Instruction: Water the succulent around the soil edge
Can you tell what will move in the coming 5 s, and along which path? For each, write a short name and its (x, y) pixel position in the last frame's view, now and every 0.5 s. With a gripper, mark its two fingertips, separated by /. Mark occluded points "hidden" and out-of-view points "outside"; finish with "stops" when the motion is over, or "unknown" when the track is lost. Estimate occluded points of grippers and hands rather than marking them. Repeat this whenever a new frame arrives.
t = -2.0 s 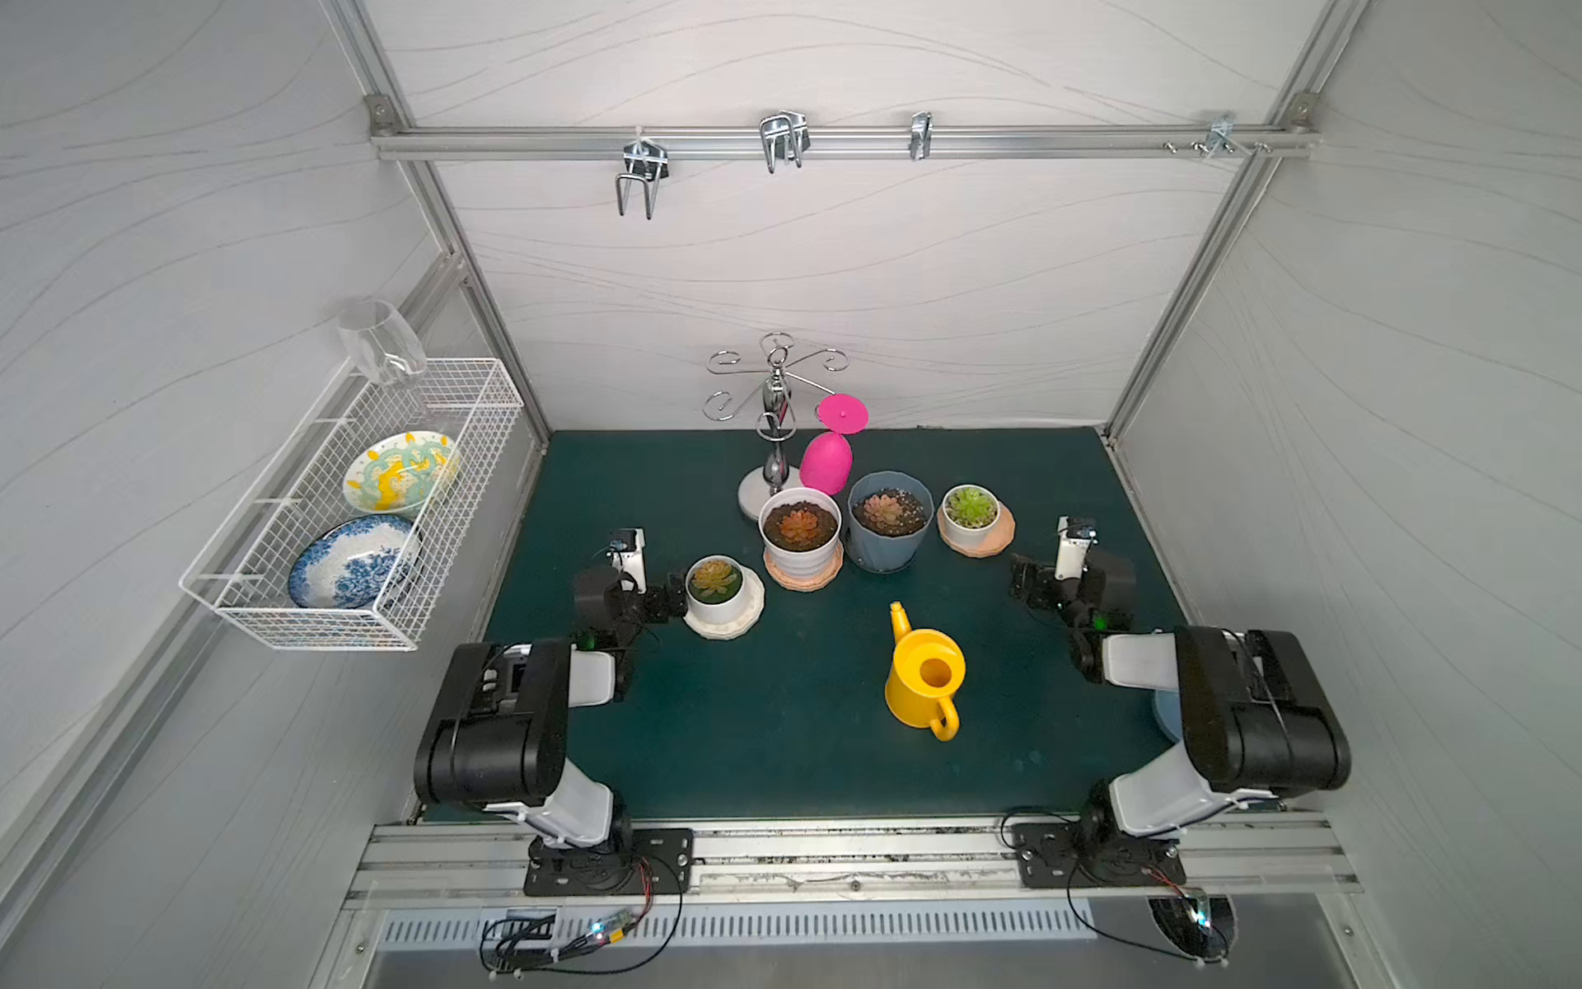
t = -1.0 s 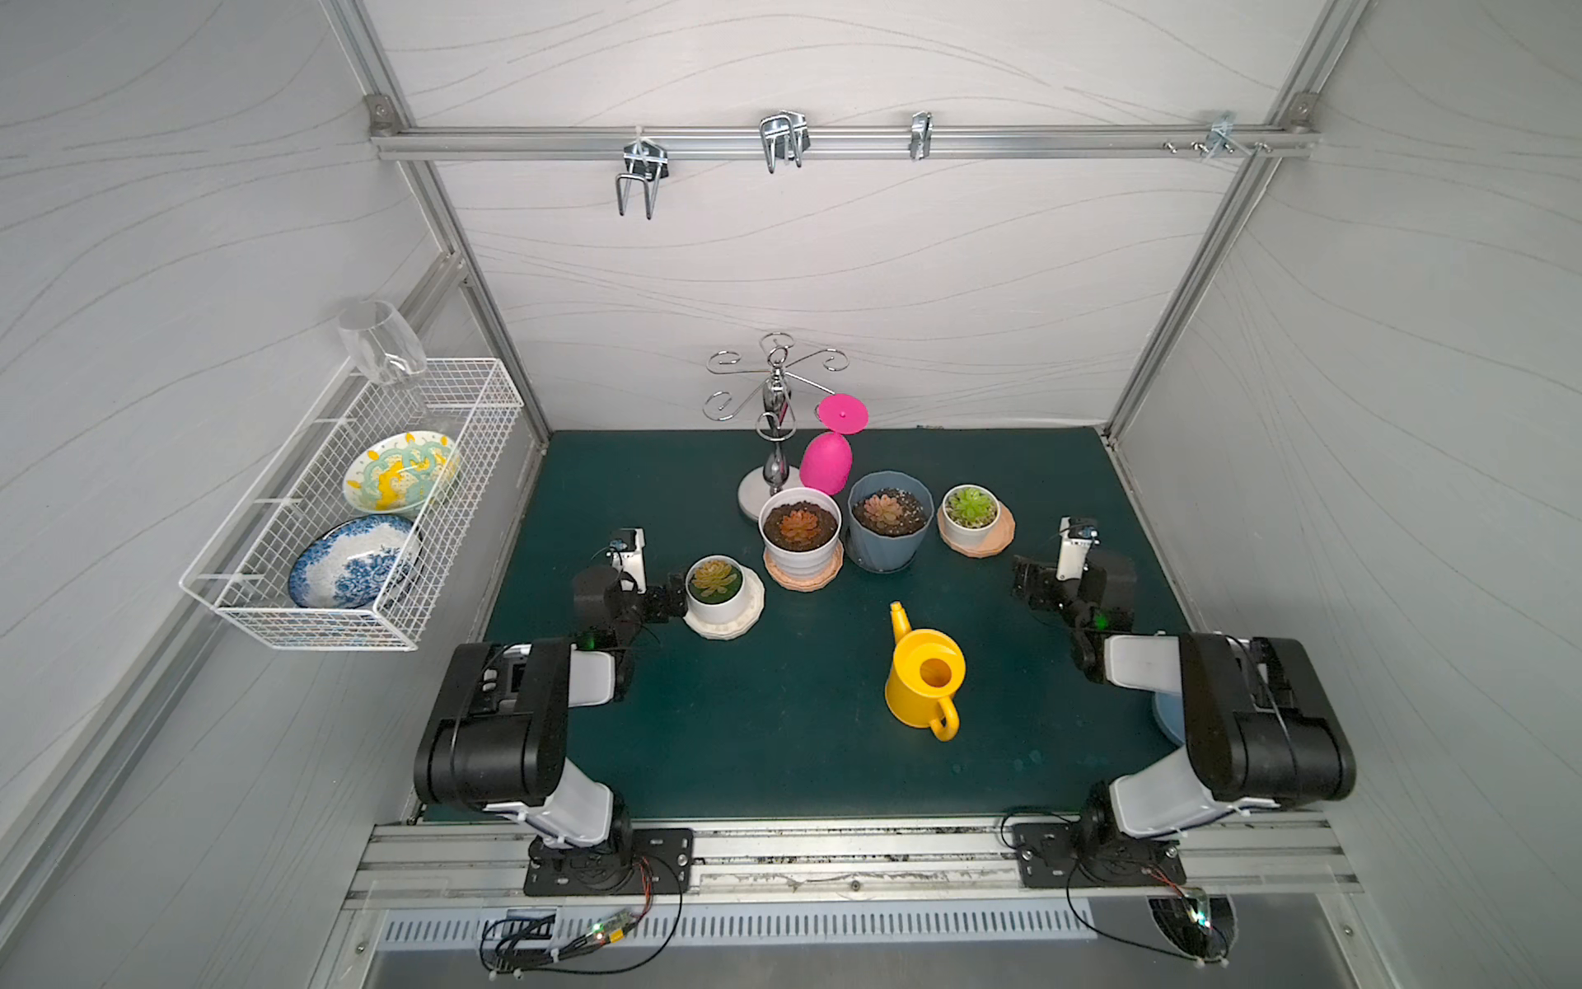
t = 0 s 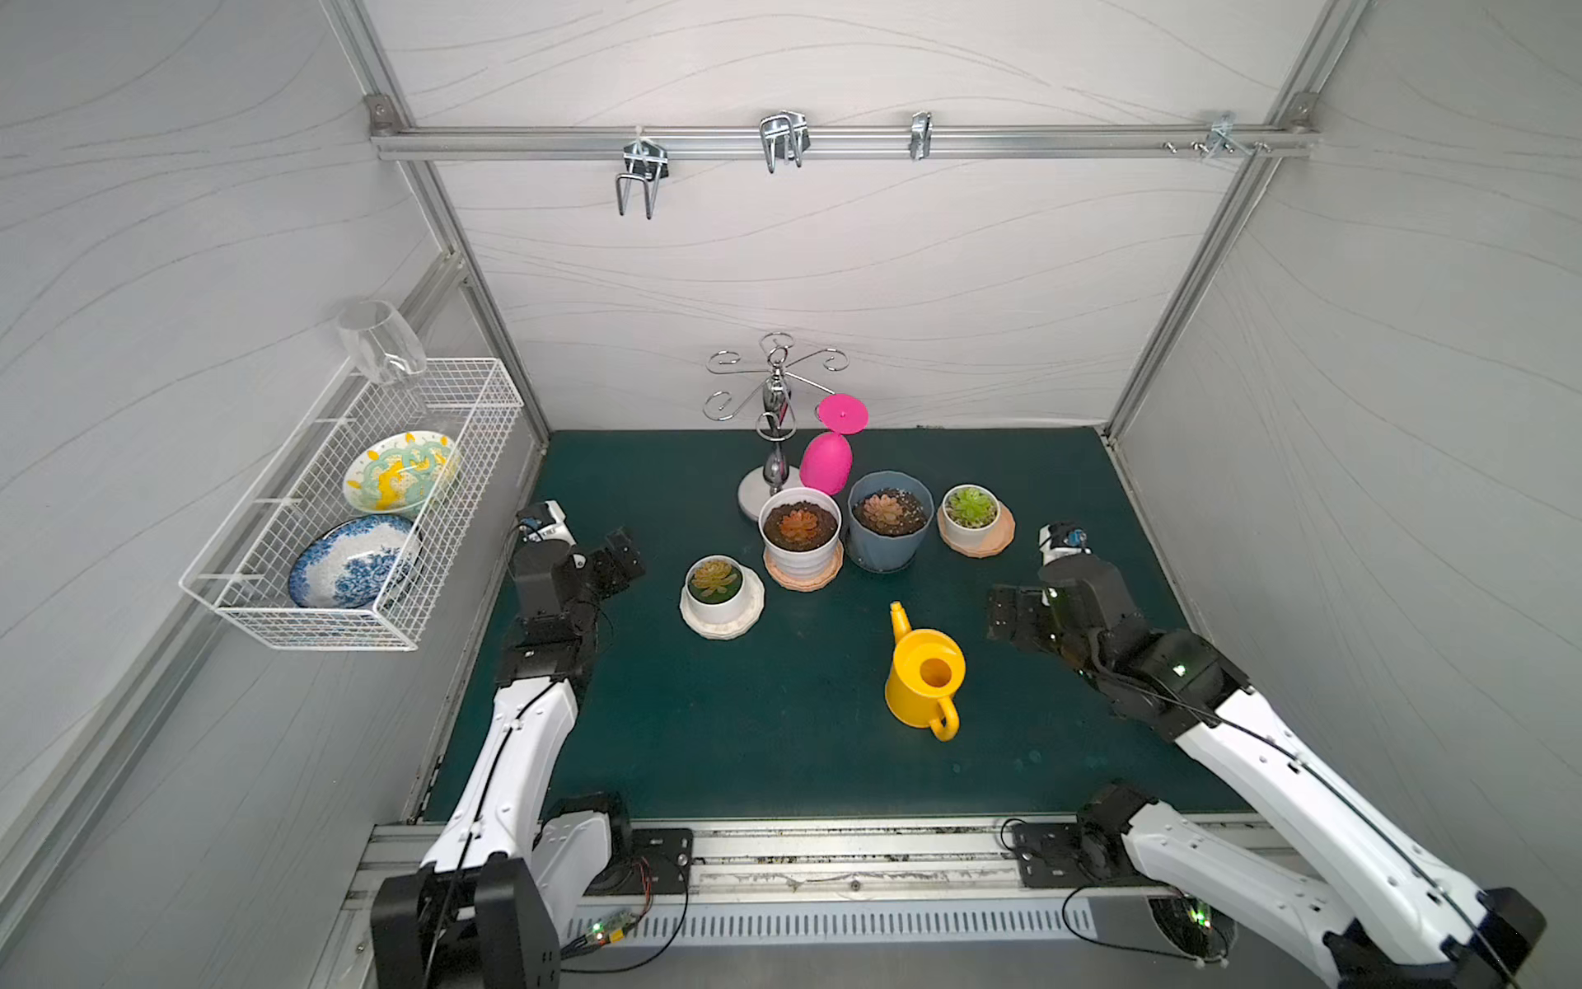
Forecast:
yellow watering can: (925, 675) (925, 675) (925, 675) (922, 677) (920, 679) (920, 680) (918, 676) (915, 673) (924, 645) (966, 581) (1052, 557)
left gripper: (625, 532)/(645, 571) (633, 546)/(653, 586) (638, 546)/(655, 588) (640, 549)/(657, 588) (640, 549)/(657, 588) (640, 549)/(657, 588) (640, 547)/(657, 588) (640, 546)/(657, 588) (642, 539)/(657, 582) (652, 532)/(667, 576) (699, 532)/(706, 582)
right gripper: (991, 591)/(989, 635) (972, 710)/(966, 747) (937, 715)/(925, 742) (954, 700)/(942, 722) (962, 690)/(952, 710) (968, 684)/(958, 704) (967, 675)/(959, 695) (964, 666)/(959, 685) (978, 640)/(973, 659) (1018, 582)/(1013, 602) (1101, 559)/(1096, 578)

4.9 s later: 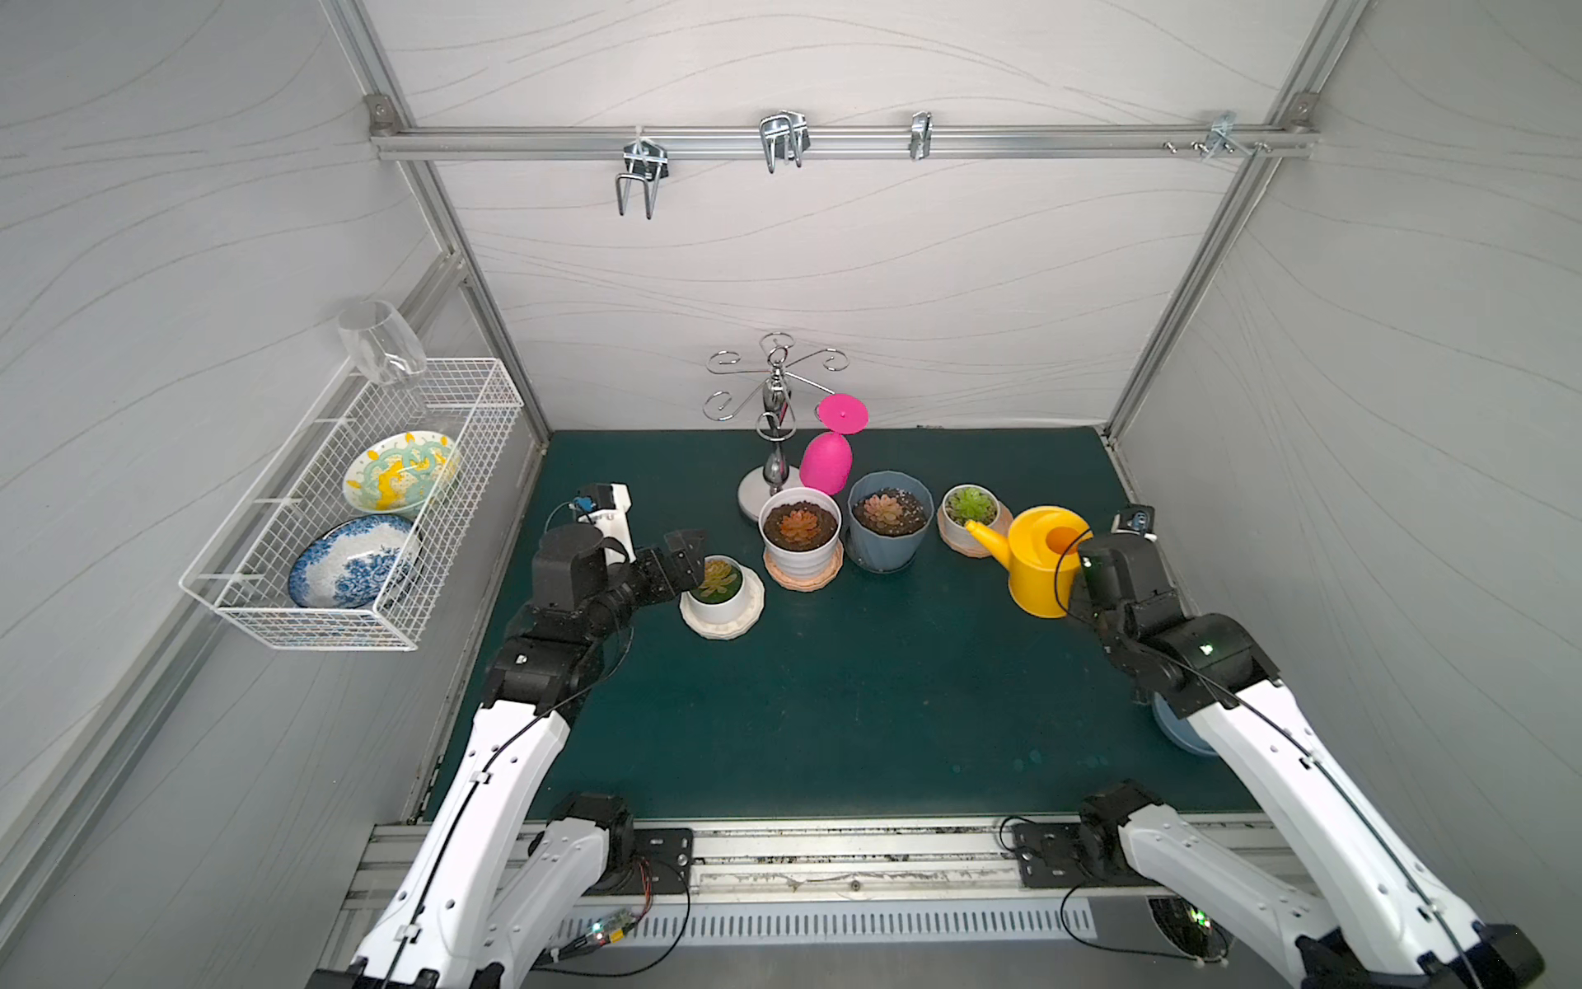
yellow watering can: (1046, 561) (1076, 538) (1092, 532) (1086, 525) (1078, 521) (1072, 520) (1066, 522) (1064, 511) (1052, 502) (1037, 499) (1029, 504)
left gripper: (697, 532)/(704, 581) (706, 534)/(711, 583) (705, 532)/(710, 584) (698, 529)/(705, 581) (699, 531)/(706, 583) (712, 536)/(719, 584) (733, 543)/(738, 584) stops
right gripper: (1095, 564)/(1090, 584) (1123, 538)/(1118, 558) (1136, 527)/(1131, 547) (1128, 517)/(1123, 537) (1117, 510)/(1112, 530) (1109, 507)/(1104, 527) (1103, 507)/(1098, 527) (1099, 496)/(1094, 516) (1088, 487)/(1083, 507) (1074, 483)/(1069, 503) (1066, 487)/(1061, 506)

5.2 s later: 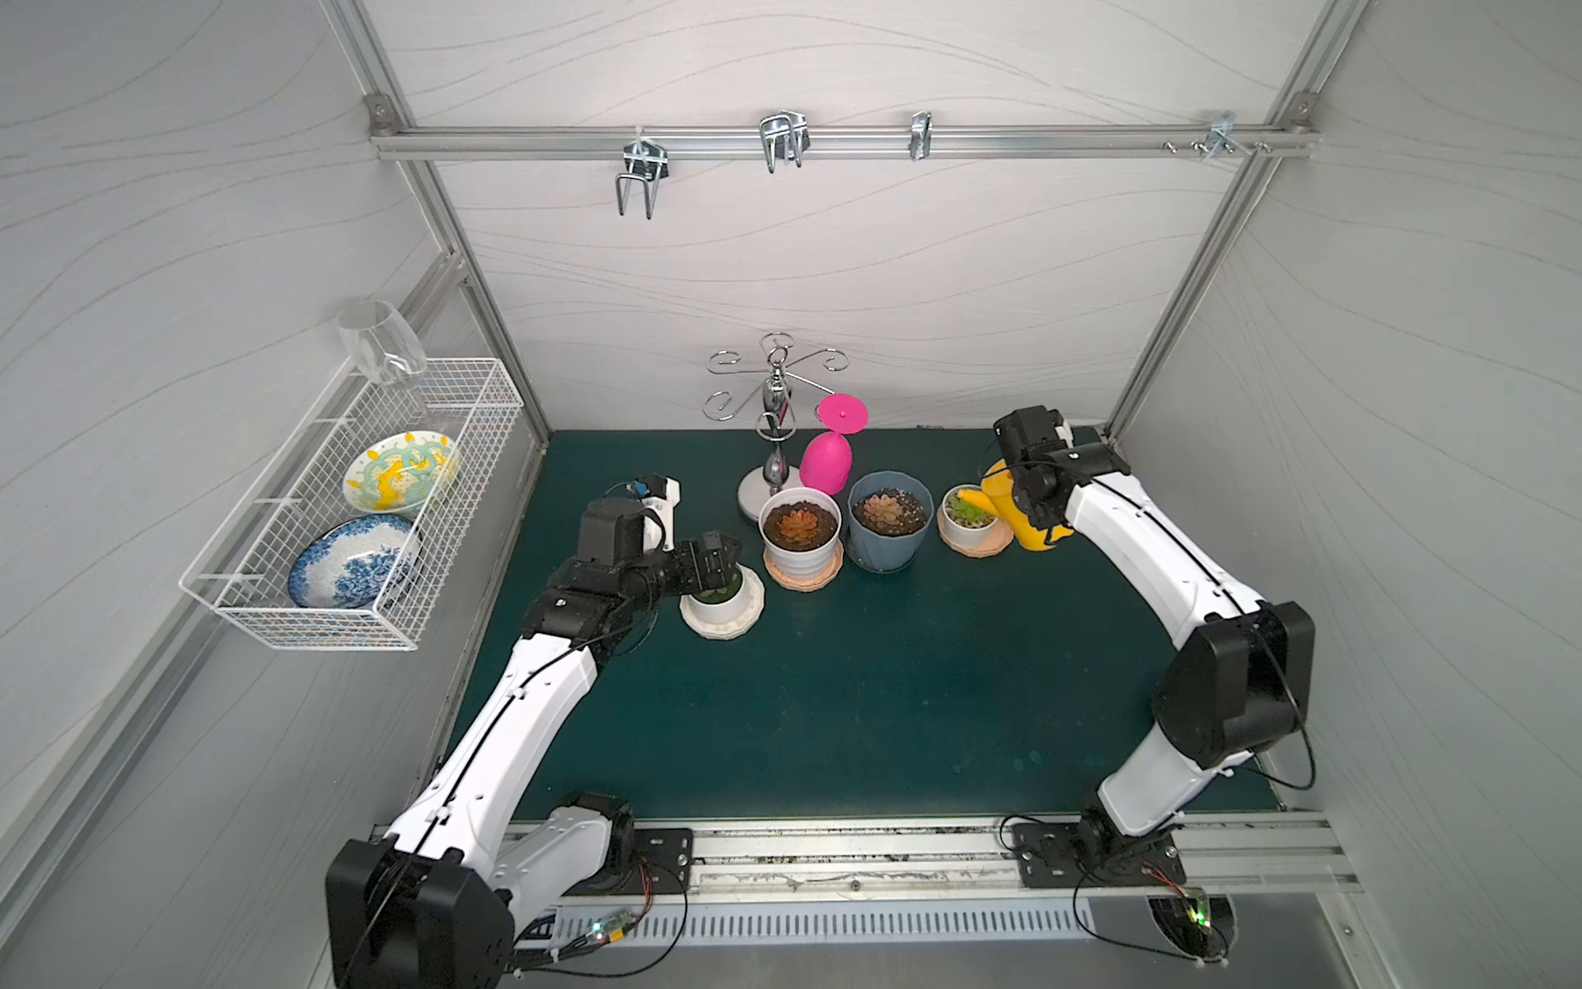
yellow watering can: (1026, 507) (1036, 527) (1047, 536) (1061, 541) (1067, 529) (1062, 510) (1052, 501) (1042, 502) (1034, 507) (1043, 524) (1018, 514)
right gripper: (1063, 490)/(1058, 509) (1070, 509)/(1065, 529) (1082, 522)/(1077, 542) (1096, 528)/(1091, 548) (1102, 514)/(1097, 534) (1098, 495)/(1094, 515) (1091, 486)/(1086, 506) (1082, 487)/(1077, 507) (1076, 492)/(1071, 512) (1083, 512)/(1078, 532) (1060, 504)/(1056, 524)

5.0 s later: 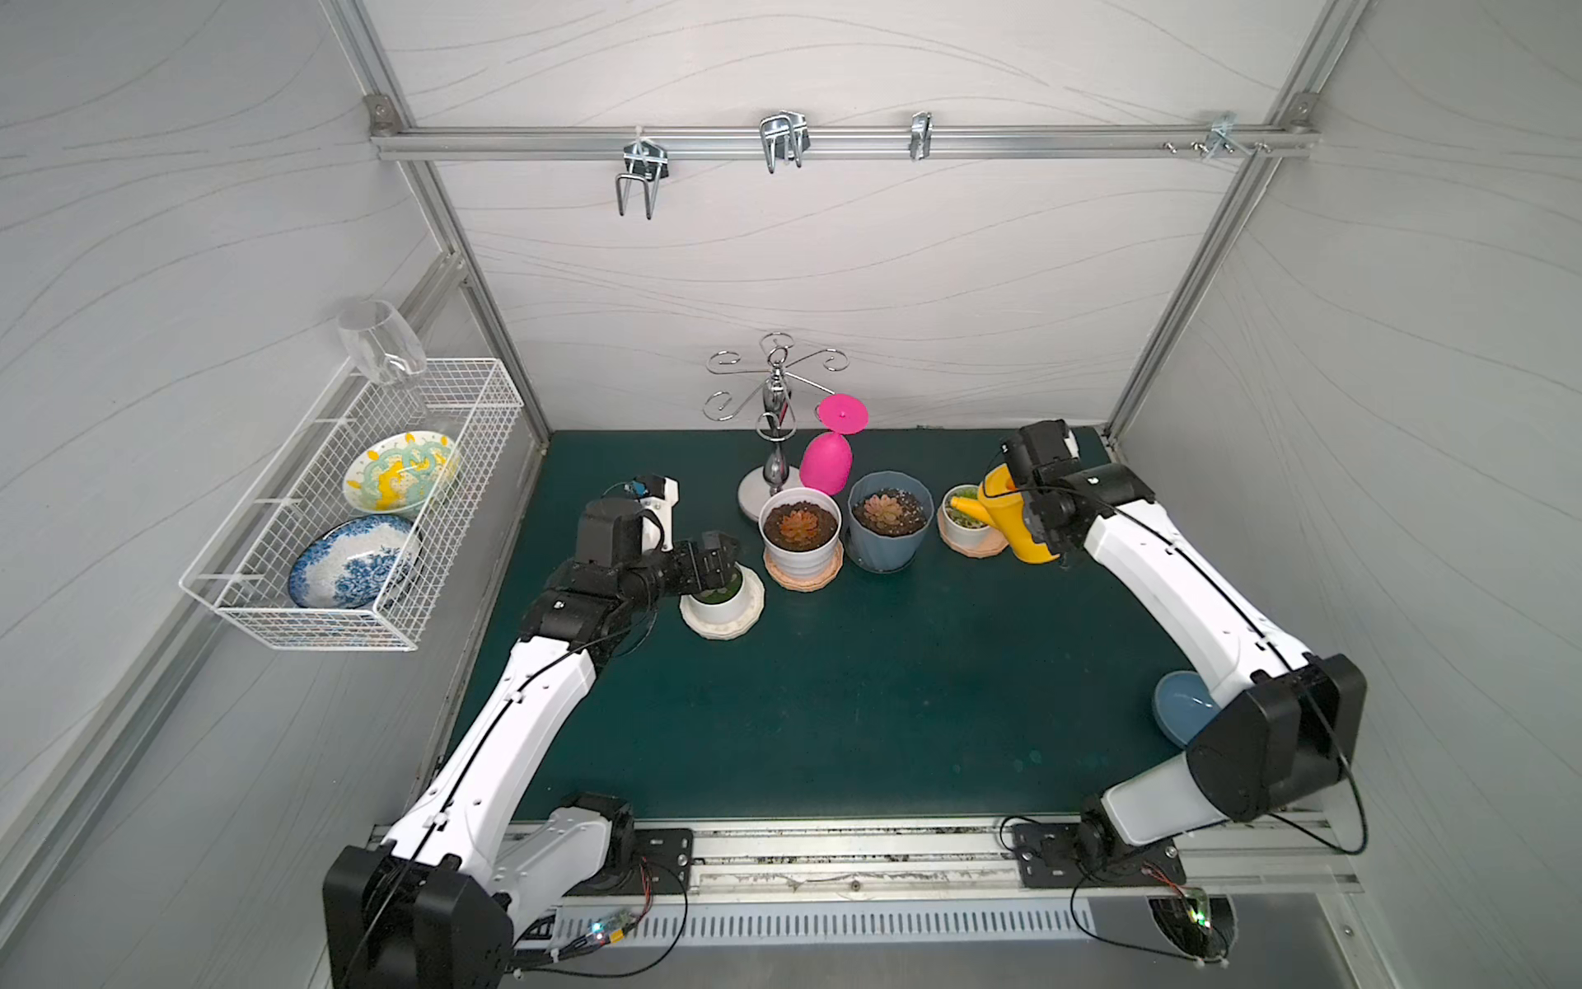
yellow watering can: (1018, 514) (988, 494) (976, 494) (961, 487) (942, 477) (924, 479) (909, 483) (908, 491) (912, 501) hidden hidden
right gripper: (1060, 504)/(1056, 524) (1020, 484)/(1013, 504) (995, 479)/(987, 498) (974, 472)/(967, 492) (952, 462)/(945, 482) (934, 465)/(927, 485) (919, 470)/(912, 490) (916, 479)/(908, 499) (919, 491)/(912, 510) (925, 498)/(918, 518) (938, 494)/(931, 514)

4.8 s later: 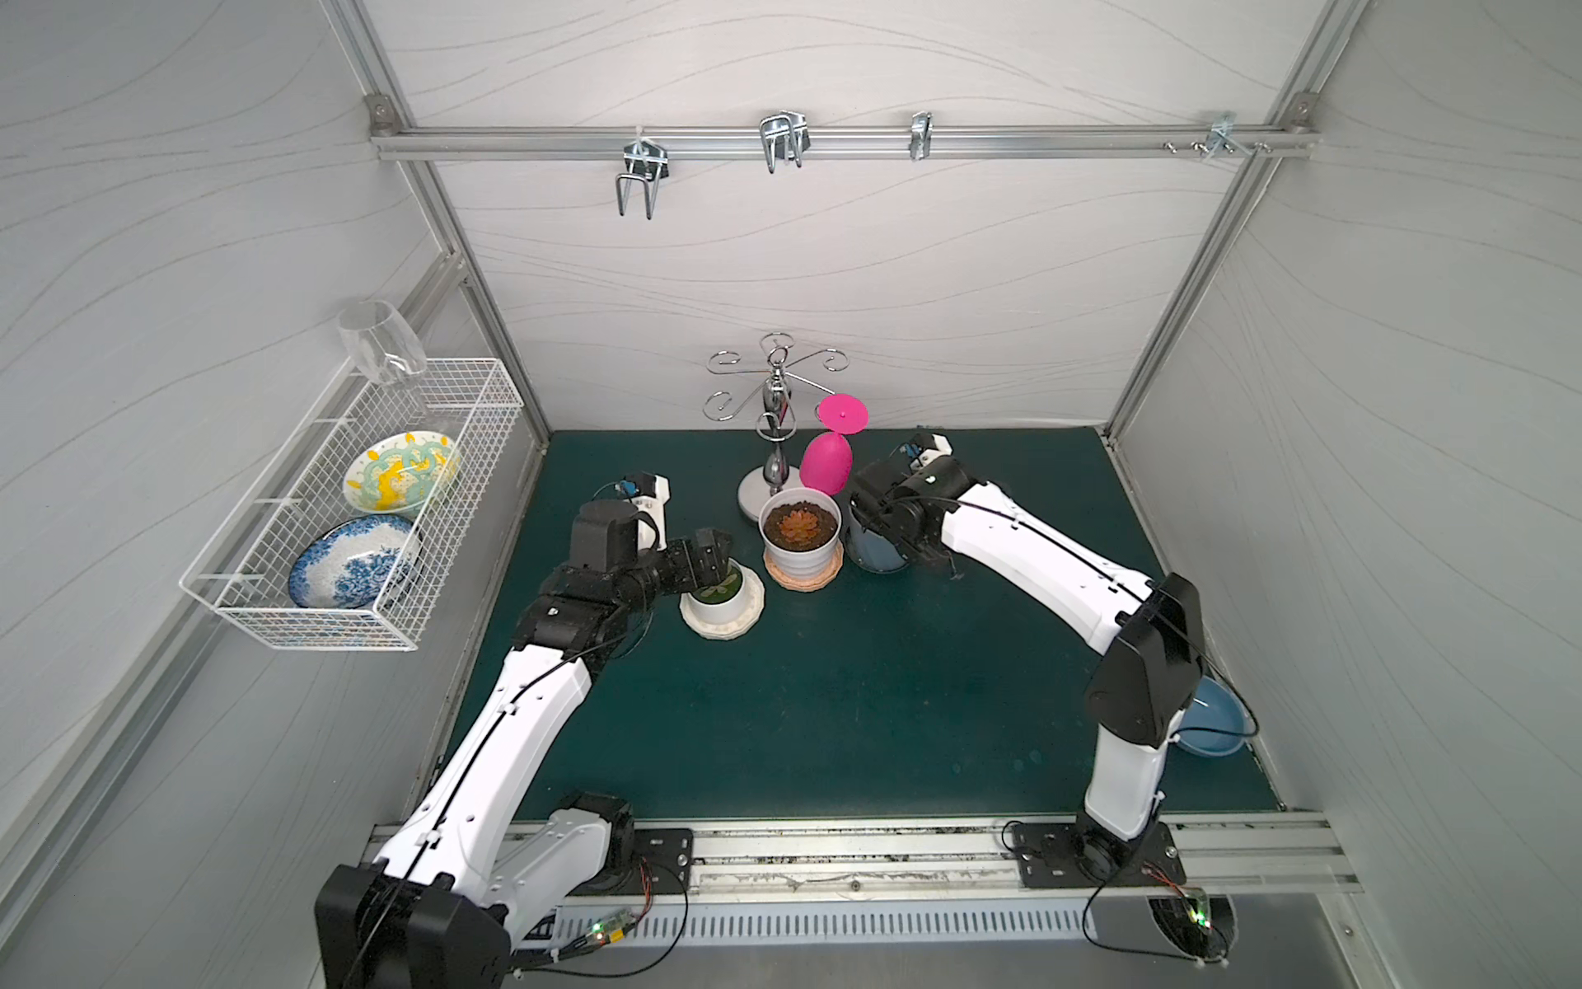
yellow watering can: hidden (944, 494) (952, 486) (940, 483) (933, 485) (918, 491) (886, 490) (862, 495) (847, 497) (836, 494) (831, 492)
right gripper: (929, 499)/(922, 519) (952, 487)/(944, 507) (964, 473)/(957, 492) (958, 466)/(950, 486) (961, 466)/(953, 486) (953, 474)/(946, 494) (922, 475)/(914, 495) (883, 480)/(875, 500) (852, 485)/(844, 504) (835, 485)/(827, 504) (824, 486)/(817, 505)

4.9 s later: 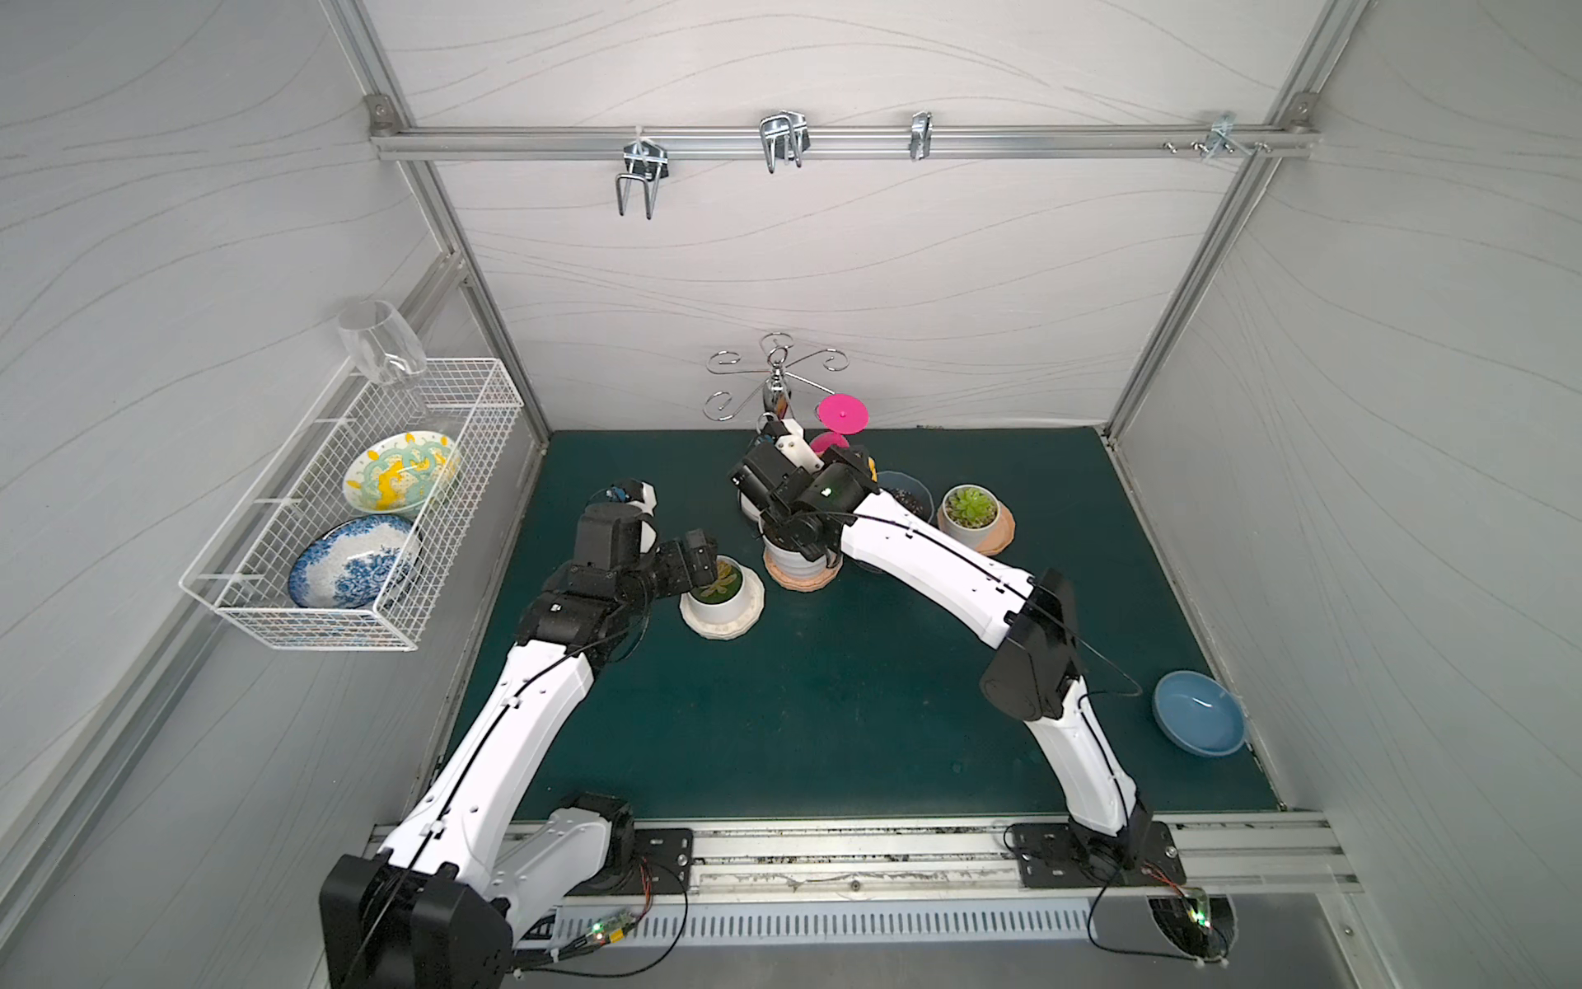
yellow watering can: (831, 492) hidden hidden hidden hidden (868, 512) (872, 508) (869, 497) (864, 488) (857, 482) (845, 480)
right gripper: (826, 485)/(818, 504) (820, 489)/(812, 508) (822, 495)/(815, 515) (828, 502)/(821, 522) (840, 506)/(832, 526) (853, 507)/(845, 527) (861, 501)/(854, 521) (859, 490)/(851, 509) (855, 481)/(847, 501) (847, 476)/(840, 496) (835, 476)/(828, 495)

